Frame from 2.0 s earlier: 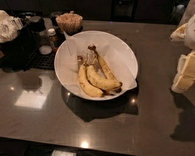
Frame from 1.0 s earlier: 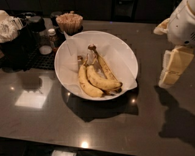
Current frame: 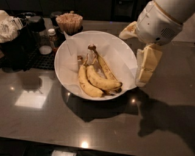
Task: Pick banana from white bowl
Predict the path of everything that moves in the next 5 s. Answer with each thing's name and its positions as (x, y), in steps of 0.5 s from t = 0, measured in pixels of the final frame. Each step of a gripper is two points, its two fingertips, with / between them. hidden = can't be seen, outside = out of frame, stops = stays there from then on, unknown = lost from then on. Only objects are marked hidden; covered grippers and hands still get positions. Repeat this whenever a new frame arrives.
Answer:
robot gripper: (120, 37)/(140, 85) (106, 41)/(127, 85) (100, 45)/(120, 86) (98, 49)/(116, 89) (95, 58)/(110, 94) (94, 62)/(105, 96) (92, 65)/(100, 99) (101, 65)/(105, 99) (118, 60)/(115, 97) (134, 55)/(125, 95) (133, 48)/(124, 93)

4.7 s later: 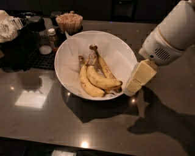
yellow spotted banana: (101, 80) (101, 80) (101, 80) (101, 80) (101, 80) (100, 80) (100, 80) (100, 80) (100, 80) (101, 77) (112, 70)
robot gripper: (140, 53)/(128, 94) (129, 45)/(122, 92) (119, 37)/(116, 90) (106, 48)/(105, 91) (100, 60)/(100, 96) (100, 65)/(99, 100) (99, 69)/(99, 99) (98, 73)/(99, 99) (97, 73)/(98, 95) (100, 73)/(100, 88) (114, 67)/(113, 79)

